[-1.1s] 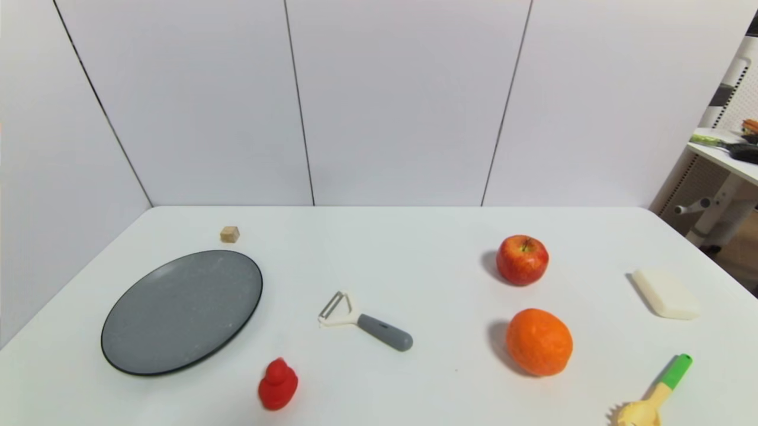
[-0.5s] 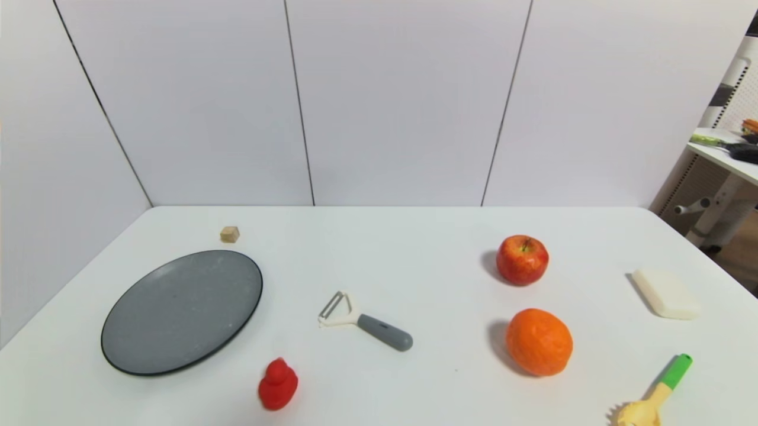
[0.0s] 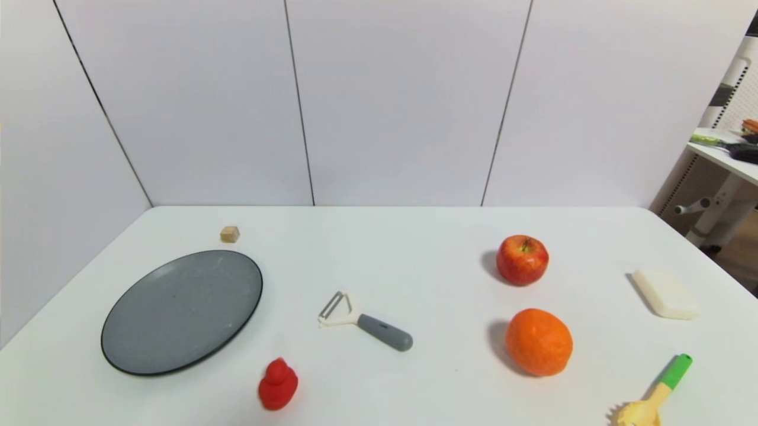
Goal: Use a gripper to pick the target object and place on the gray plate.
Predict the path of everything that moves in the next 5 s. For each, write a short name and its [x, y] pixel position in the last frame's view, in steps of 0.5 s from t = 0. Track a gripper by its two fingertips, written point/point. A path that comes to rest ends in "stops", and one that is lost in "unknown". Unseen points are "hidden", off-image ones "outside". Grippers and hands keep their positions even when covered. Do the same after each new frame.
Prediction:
robot's left gripper: outside outside outside [73, 93]/[146, 97] [182, 170]/[231, 174] [199, 218]/[243, 221] [206, 221]/[248, 224] [208, 224]/[251, 225] [211, 229]/[254, 229] [212, 227]/[254, 228] [220, 229]/[242, 229]

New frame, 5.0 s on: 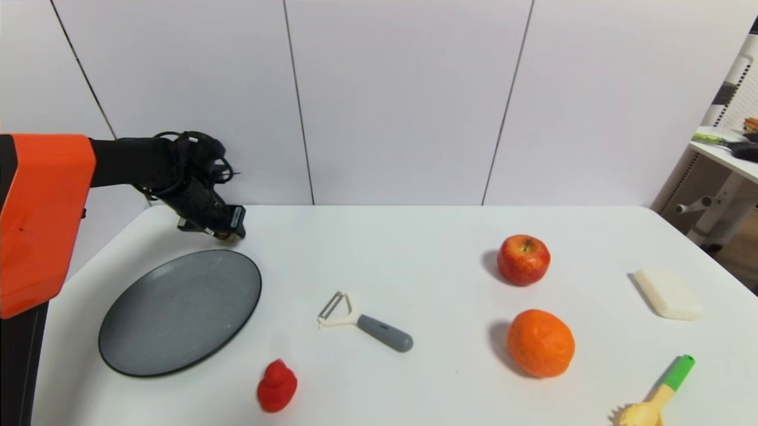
small wooden cube: [224, 232] [217, 229] [199, 209] [195, 253] [192, 296] [195, 290] stops
robot's left gripper: [220, 229]/[242, 229] [220, 227]/[229, 227] [195, 202]/[207, 202] [163, 281]/[176, 282] [177, 277]/[201, 279] [170, 245]/[213, 251] [104, 126]/[170, 140] outside/[66, 266] outside outside outside

